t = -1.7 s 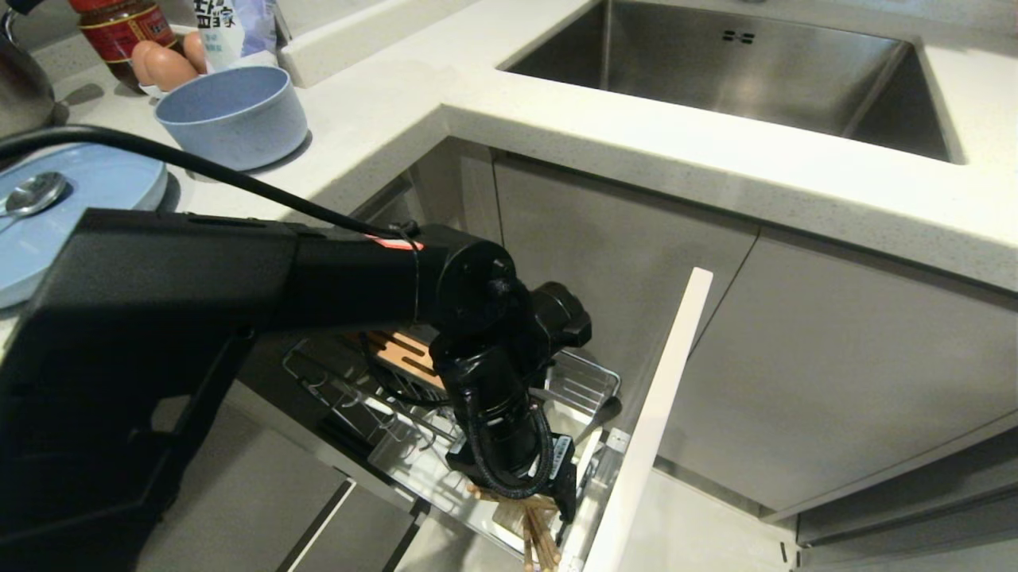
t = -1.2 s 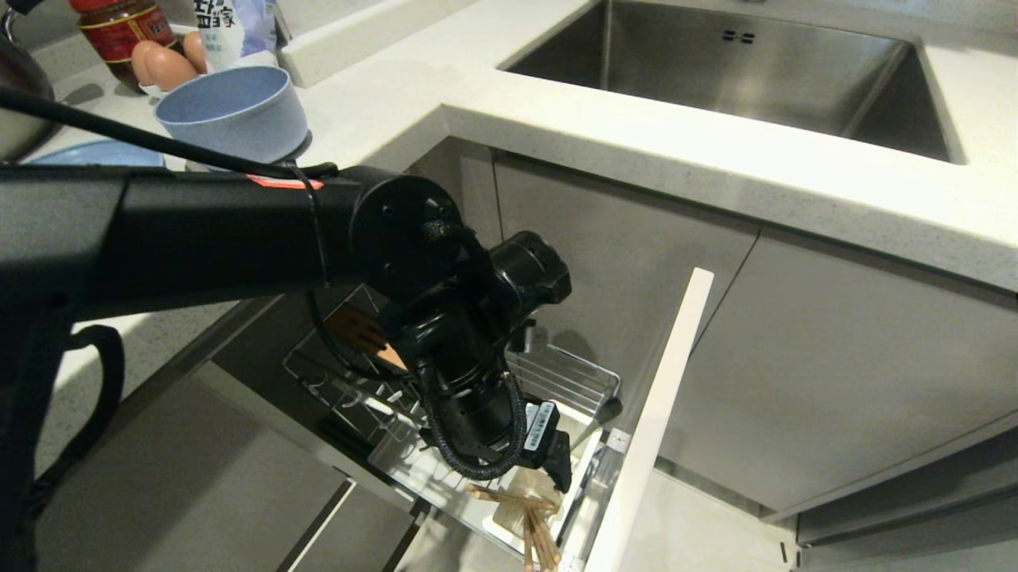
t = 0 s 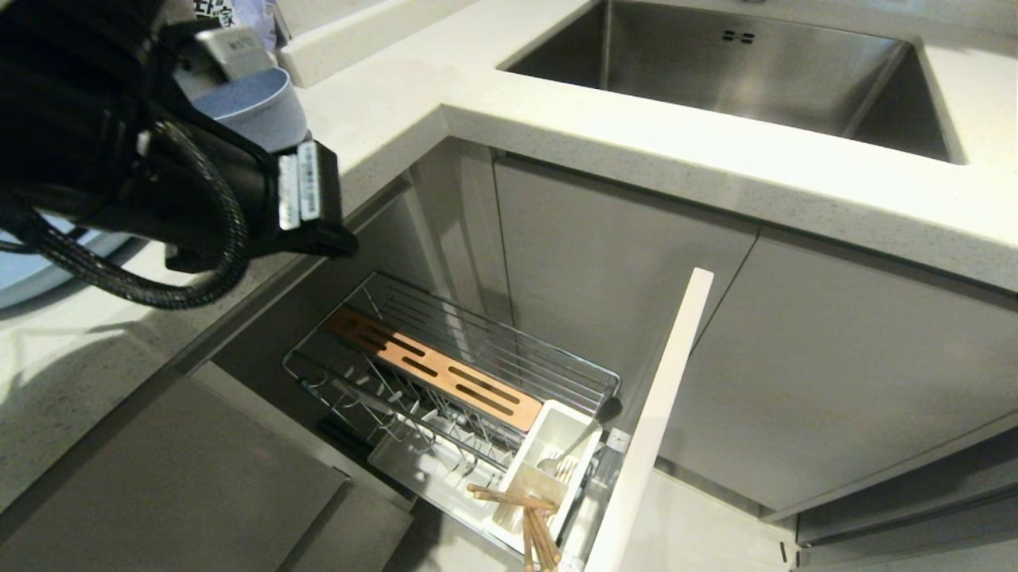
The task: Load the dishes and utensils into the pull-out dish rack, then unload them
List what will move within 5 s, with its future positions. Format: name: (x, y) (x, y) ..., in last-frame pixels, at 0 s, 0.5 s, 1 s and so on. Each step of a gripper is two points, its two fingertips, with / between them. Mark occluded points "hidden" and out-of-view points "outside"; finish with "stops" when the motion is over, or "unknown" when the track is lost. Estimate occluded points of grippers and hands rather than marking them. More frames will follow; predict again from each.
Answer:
metal spoon: hidden (24, 202) (24, 202) (24, 202) (24, 202) (24, 202) (24, 202) (24, 202) (26, 202) (30, 202) (30, 177)
robot's left gripper: (347, 249)/(349, 249) (65, 117)/(68, 116) outside outside outside outside outside/(45, 230) outside/(86, 238) outside/(82, 240) outside/(28, 247) (7, 243)/(10, 243)

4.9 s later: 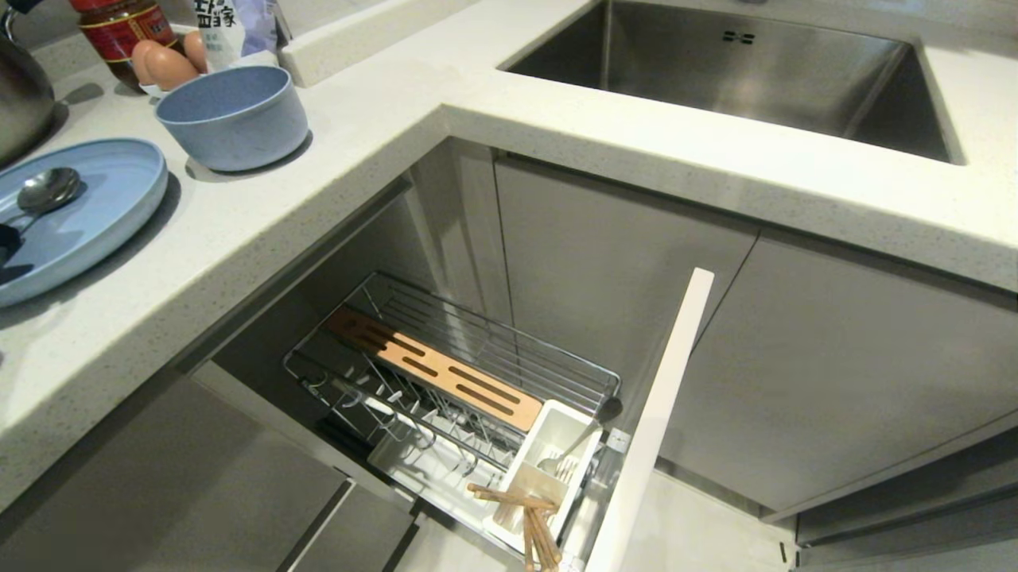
metal spoon: (33, 202) (19, 107) (75, 108) (235, 251) (387, 372) (482, 444) (512, 477) (521, 473) (529, 469) (535, 467) (538, 467)
robot's left gripper: (8, 247)/(12, 247) outside (60, 106)/(62, 103) (283, 235)/(285, 233) (450, 373)/(453, 371) (515, 445)/(518, 445) (532, 488)/(535, 487) (548, 472)/(551, 471) stops

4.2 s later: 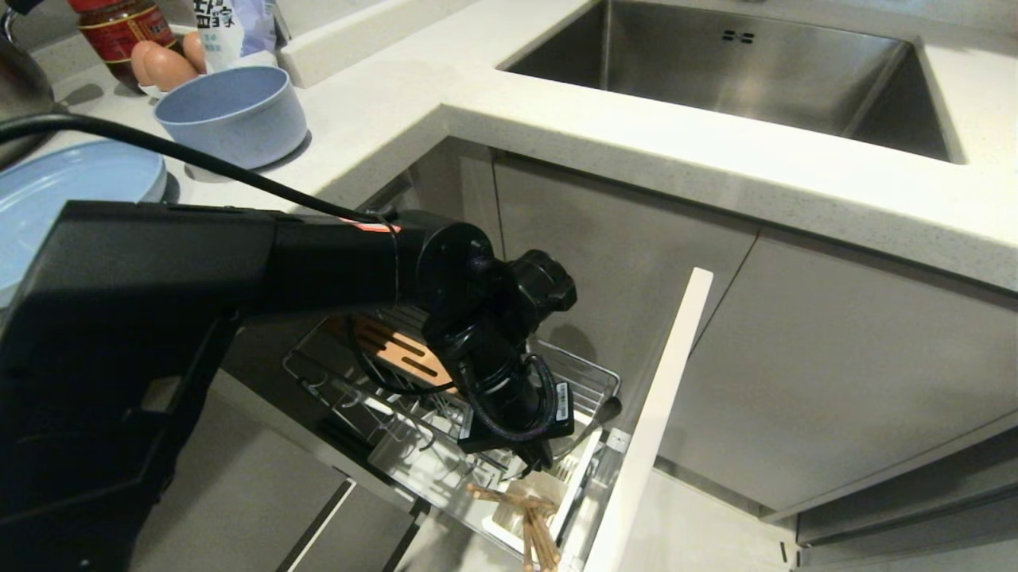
robot's left gripper: (543, 467)/(546, 467) (547, 470)/(549, 470) (548, 470)/(550, 470) (536, 471)/(562, 469) (520, 466)/(584, 458) (506, 447)/(589, 435) (490, 413)/(571, 395) (472, 340)/(474, 339) (237, 124)/(238, 122) (55, 4)/(57, 3) (135, 52)/(137, 51)

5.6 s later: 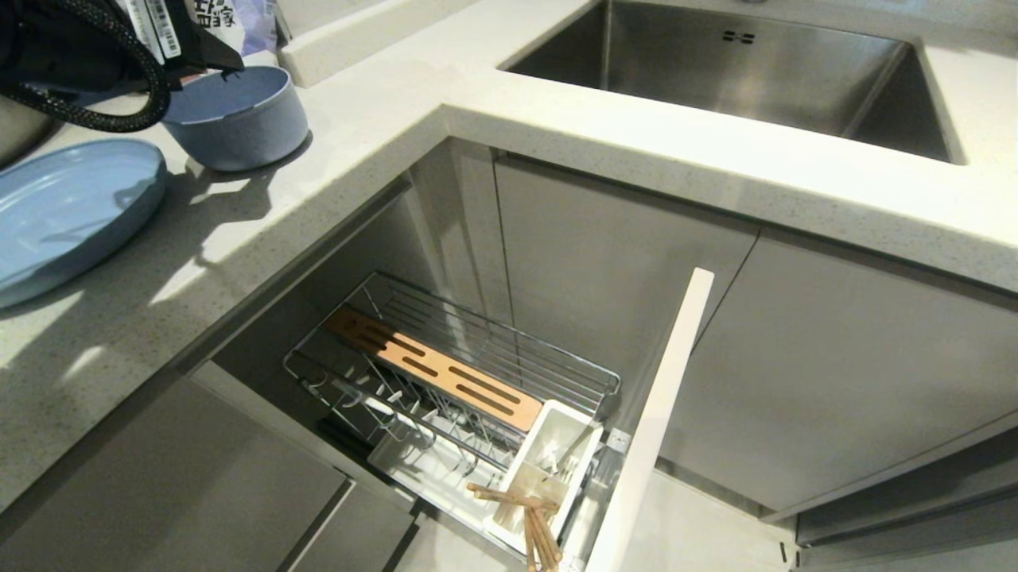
blue bowl: (234, 118) (234, 118) (231, 119) (215, 126) (198, 133) (172, 119) (154, 71) (320, 114) (434, 241) (488, 309) (519, 329)
blue plate: (67, 218) (67, 218) (67, 218) (57, 224) (48, 231) stops
robot's left gripper: (186, 83)/(248, 73) (185, 98)/(283, 86) (228, 121)/(330, 111) (252, 123)/(314, 117) (277, 117)/(280, 116) (223, 64)/(226, 63) outside (358, 40)/(360, 36) (467, 189)/(469, 186) (512, 266)/(513, 264) (532, 275)/(532, 273)

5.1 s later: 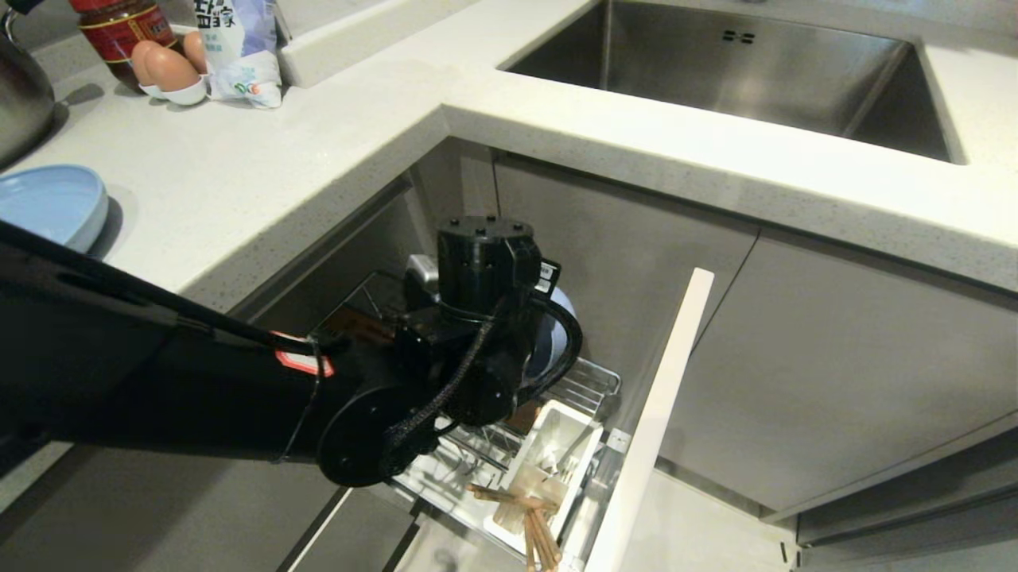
blue bowl: (527, 332) (526, 321) (512, 305) (512, 320) (512, 334) (512, 348) stops
robot's left gripper: (534, 283)/(535, 280) (527, 281)/(527, 279) (512, 269)/(512, 268) (512, 289)/(512, 287) (516, 301)/(516, 300) (519, 313)/(520, 311) (520, 311)/(520, 309) (514, 335)/(523, 306) (505, 348)/(524, 297) (501, 327)/(522, 277) (494, 254)/(495, 252)

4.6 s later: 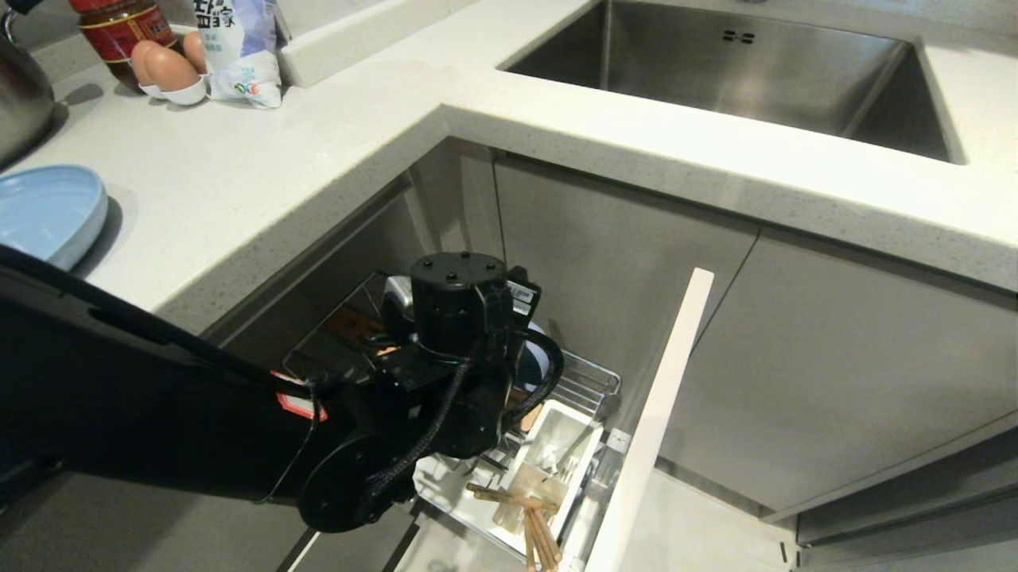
robot's left gripper: (504, 317)/(523, 275) (488, 235)/(488, 234) (393, 42)/(395, 41) outside outside outside outside outside/(38, 166) outside/(138, 195) (21, 204)/(165, 205) (26, 208)/(171, 209)

